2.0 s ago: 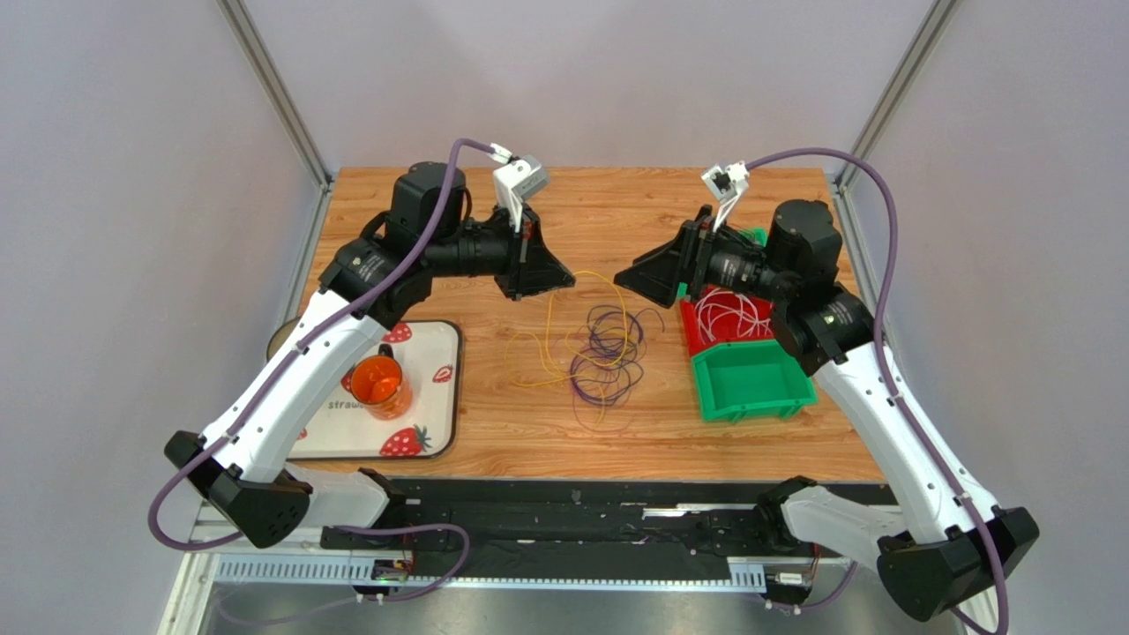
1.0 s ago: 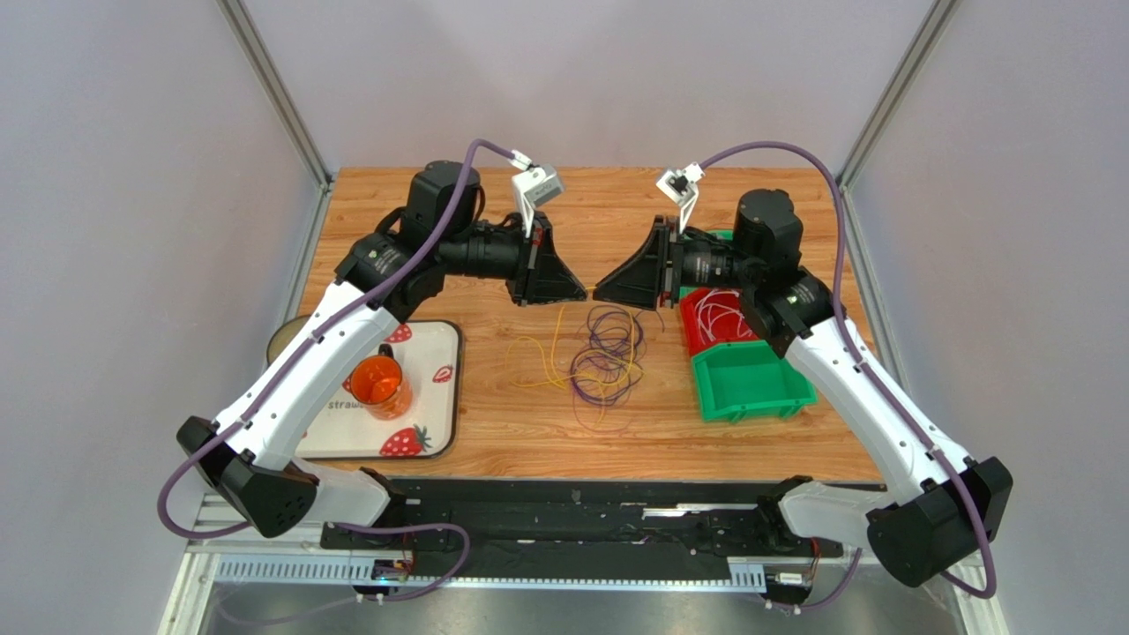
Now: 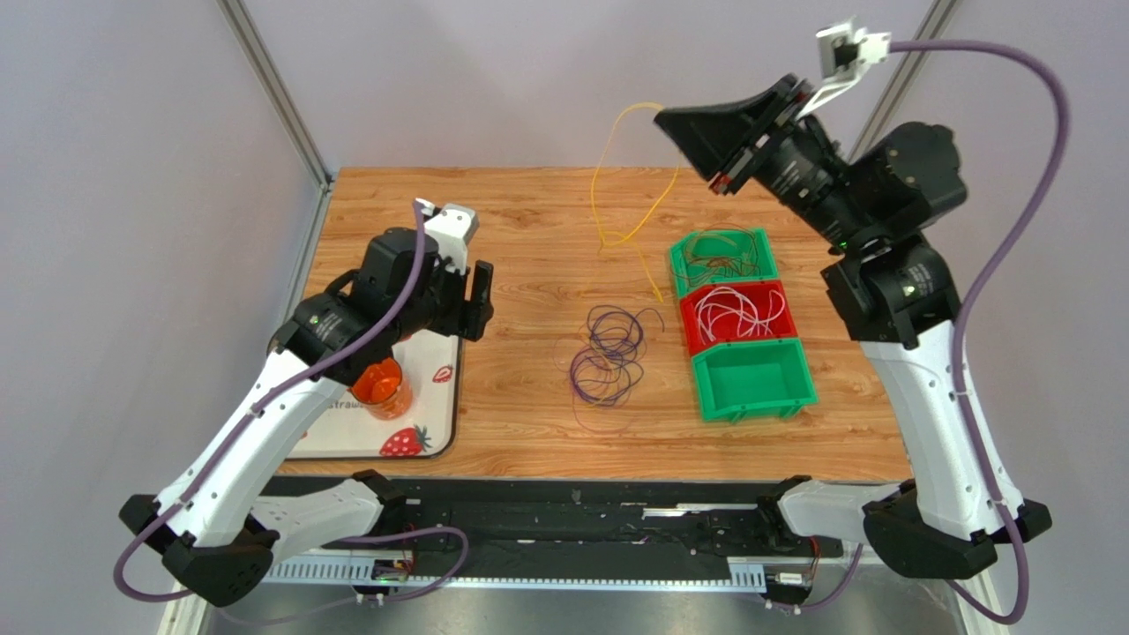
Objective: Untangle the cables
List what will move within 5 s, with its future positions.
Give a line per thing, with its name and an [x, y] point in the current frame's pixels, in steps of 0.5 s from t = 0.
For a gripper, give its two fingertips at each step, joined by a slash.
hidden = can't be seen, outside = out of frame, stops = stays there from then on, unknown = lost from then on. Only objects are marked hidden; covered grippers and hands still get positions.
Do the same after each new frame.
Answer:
yellow cable: [633, 194] [688, 154] [707, 174] [680, 232] [667, 252] [673, 258] [674, 256] [705, 245] [737, 247] [753, 271] [753, 282]
robot's left gripper: [452, 296]/[492, 310] [447, 309]/[486, 322] [466, 317]/[500, 329] [535, 311]/[562, 320] [612, 296]/[634, 301] [644, 278]/[644, 278] [683, 223]/[683, 223] [718, 212]/[718, 212] [758, 229]/[758, 229] [747, 256]/[756, 259] [710, 287]/[731, 292]
robot's right gripper: [660, 114]/[660, 114] outside [770, 33]/[770, 33] [668, 170]/[668, 170] [683, 174]/[683, 174] [689, 182]/[689, 182] [688, 184]/[688, 184] [738, 171]/[738, 171] [798, 167]/[798, 167] [814, 178]/[814, 178] [837, 183]/[837, 183]

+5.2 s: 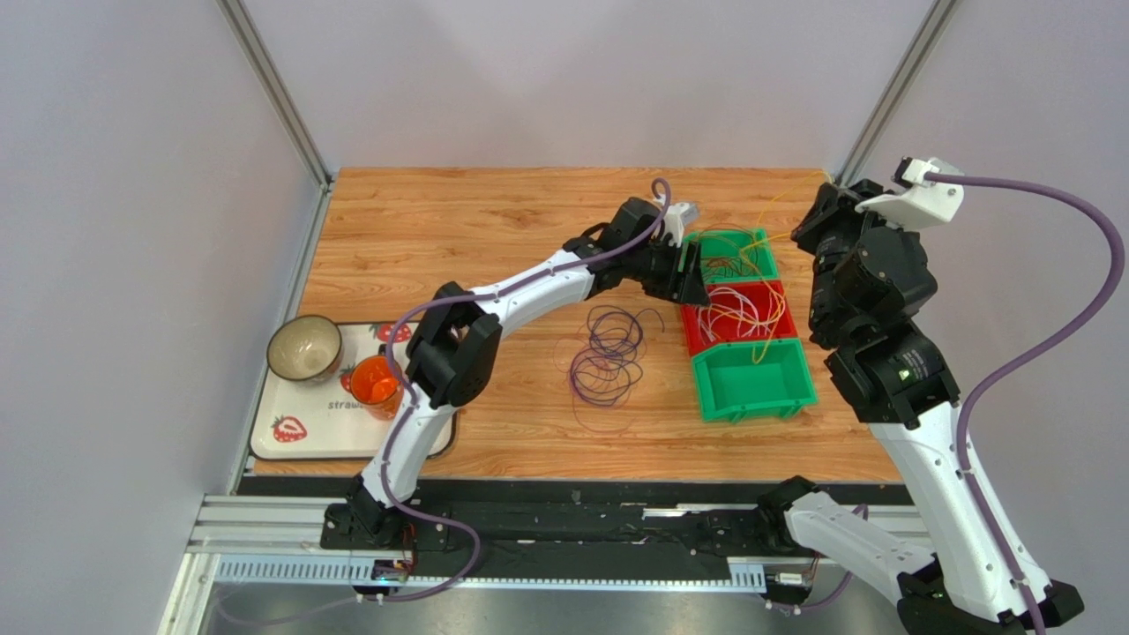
yellow cable: [751, 282] [734, 290] [715, 300] [738, 294] [743, 283] [742, 287] [734, 302] [730, 310] stops
robot's left gripper: [688, 297]/[710, 303] [619, 285]/[645, 292] [518, 281]/[550, 291] [452, 298]/[489, 310] [450, 307]/[485, 318] stops
robot's right gripper: [826, 187]/[826, 187] [773, 209]/[773, 209] [746, 260]/[746, 260] [789, 233]/[789, 233] [804, 210]/[804, 210] [801, 237]/[801, 237] [793, 287]/[793, 287] [782, 306]/[782, 306] [777, 305]/[777, 305] [767, 309]/[767, 309] [772, 300]/[775, 302]

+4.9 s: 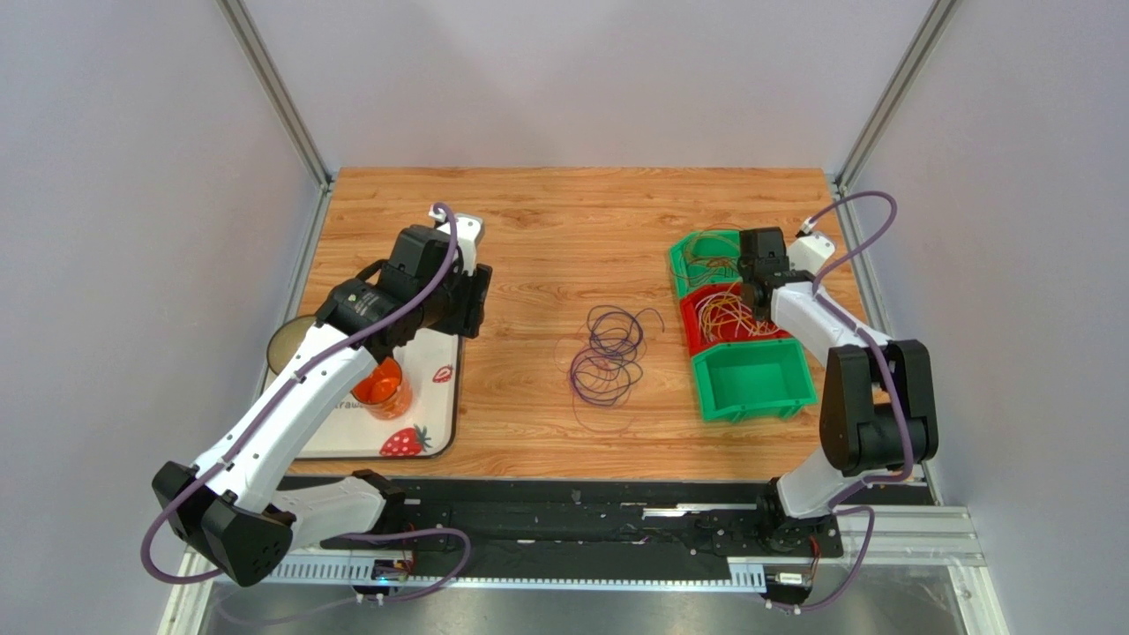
robot's left gripper: [449, 307]/[481, 317] [452, 308]/[483, 318] [451, 308]/[483, 317] [451, 310]/[483, 319] [451, 309]/[482, 318] [450, 309]/[482, 318] [450, 309]/[482, 318] [450, 309]/[482, 318] [484, 316]/[514, 325] [541, 333]/[566, 340] [552, 351]/[568, 354]
robot's right gripper: [771, 301]/[771, 302] [777, 285]/[790, 295] [751, 268]/[766, 278] [745, 267]/[760, 277] [748, 276]/[755, 280] [751, 288]/[751, 288] [746, 310]/[746, 311] [751, 276]/[779, 297] [744, 268]/[778, 289] [691, 302]/[726, 315] [688, 311]/[722, 322]

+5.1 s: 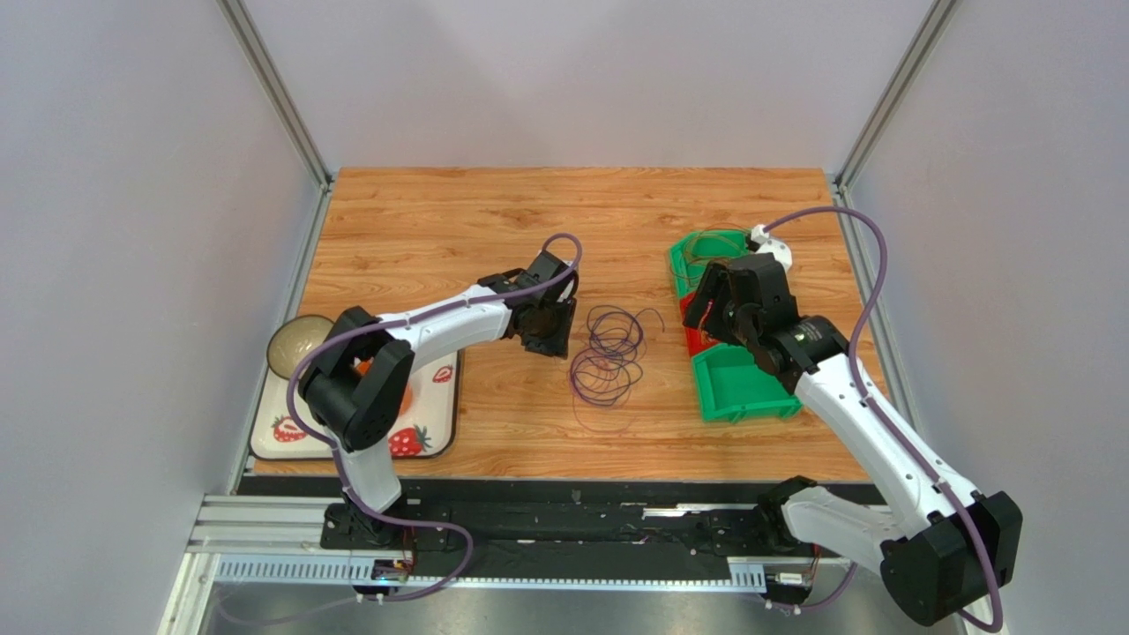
thin red cable: [603, 376] [603, 376] [574, 324] [520, 323] [544, 370] [573, 415] [573, 415] [574, 415] [575, 418] [575, 422] [587, 384]
purple cable: [609, 355] [609, 355] [602, 331] [584, 328] stops
robot's left gripper: [554, 353]/[566, 355] [560, 346]/[560, 346] [549, 214]/[549, 214] [517, 260]/[517, 260] [501, 341]/[528, 347] [436, 324]/[476, 330] [427, 333]/[462, 339] stops
robot's right gripper: [687, 311]/[721, 322] [680, 315]/[711, 325] [672, 312]/[703, 320] [674, 306]/[705, 314] [651, 315]/[682, 319] [587, 365]/[628, 360] [571, 412]/[620, 403] [549, 421]/[596, 408] [566, 416]/[579, 412] [580, 414]/[580, 414] [605, 361]/[605, 361]

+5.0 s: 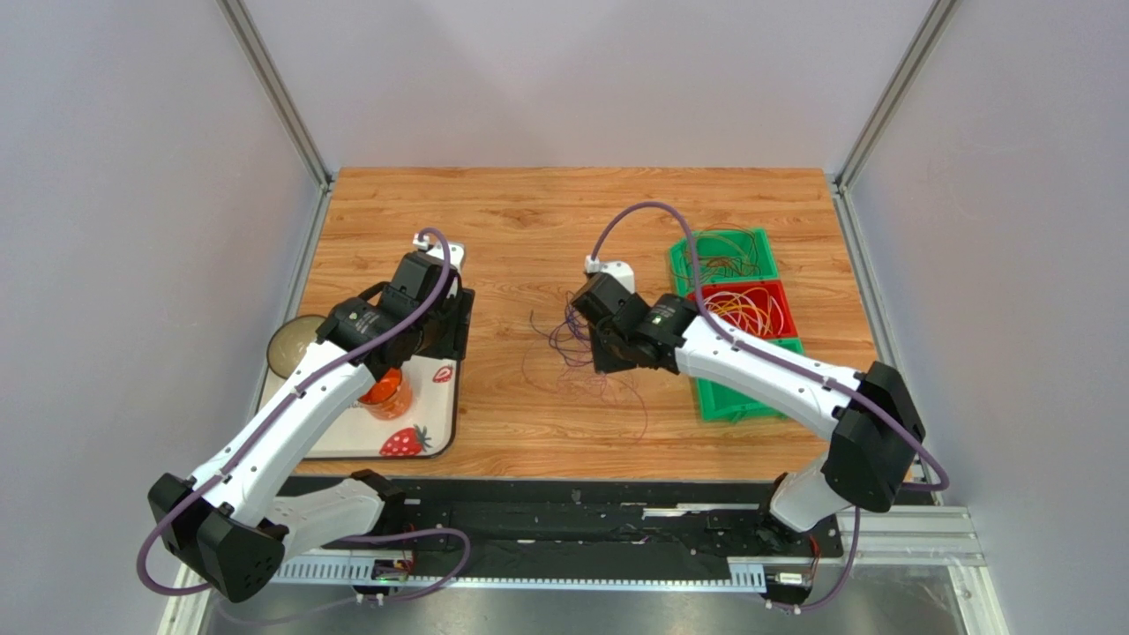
thin red cable: [587, 383] [618, 301] [660, 190] [706, 135] [731, 96] [760, 56] [767, 54] [795, 41] [791, 53] [774, 103] [767, 141]
robot's right gripper: [605, 361]/[605, 361] [639, 264]/[639, 264] [685, 142]/[685, 142] [744, 81]/[744, 81] [780, 23]/[780, 23] outside outside outside outside [825, 25]/[825, 25] [811, 85]/[811, 85]

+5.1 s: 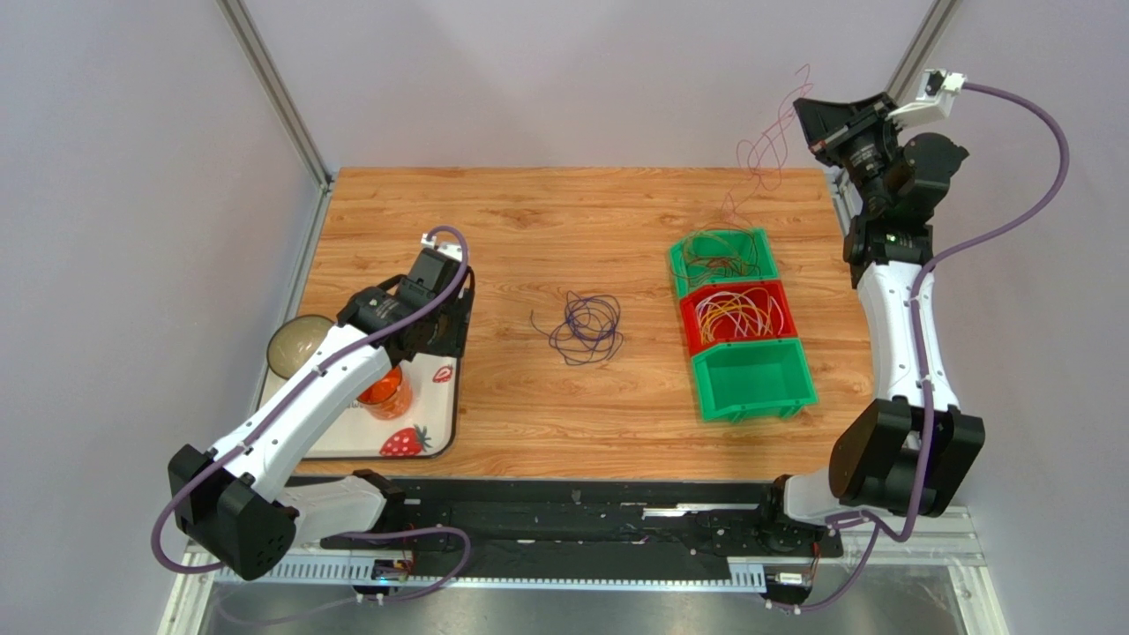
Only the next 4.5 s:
thin red cable: [766, 152] [745, 185] [730, 222] [718, 247] stops
robot's right gripper: [801, 100]/[801, 100] [777, 134]/[777, 134] [755, 176]/[755, 176] [742, 208]/[742, 208] [726, 234]/[726, 234] [735, 253]/[735, 253] [751, 257]/[751, 257] [745, 257]/[753, 264] [747, 207]/[764, 220] [729, 191]/[740, 199]

